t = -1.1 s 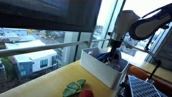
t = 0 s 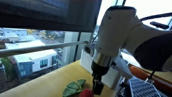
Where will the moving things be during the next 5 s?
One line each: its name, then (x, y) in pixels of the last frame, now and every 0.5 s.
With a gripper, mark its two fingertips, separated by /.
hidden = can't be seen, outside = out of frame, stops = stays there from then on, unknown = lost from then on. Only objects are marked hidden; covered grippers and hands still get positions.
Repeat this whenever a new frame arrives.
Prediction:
red radish plush with green leaves: (79, 90) (78, 90) (77, 87) (86, 66) (101, 49) (105, 50) (102, 55) (101, 55) (100, 56) (100, 56) hidden
gripper: (94, 75)/(94, 91) (87, 92)/outside (84, 91)/outside (90, 62)/(89, 64) (106, 48)/(106, 49) (111, 47)/(109, 49) (111, 43)/(106, 47) (98, 49)/(94, 56) (69, 70)/(59, 91) (48, 95)/outside outside

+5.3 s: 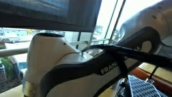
brown plush animal: hidden (40, 88) (58, 65) (86, 48) (107, 49) (113, 52) (109, 54) (105, 56) (103, 58) stops
gripper: outside outside (60, 59)/(60, 59) (87, 46)/(87, 46) (109, 48)/(109, 48) (115, 50)/(115, 50) (110, 54)/(110, 54) (105, 55)/(105, 55) (102, 58)/(100, 60) (100, 51)/(96, 54) (101, 43)/(96, 48)

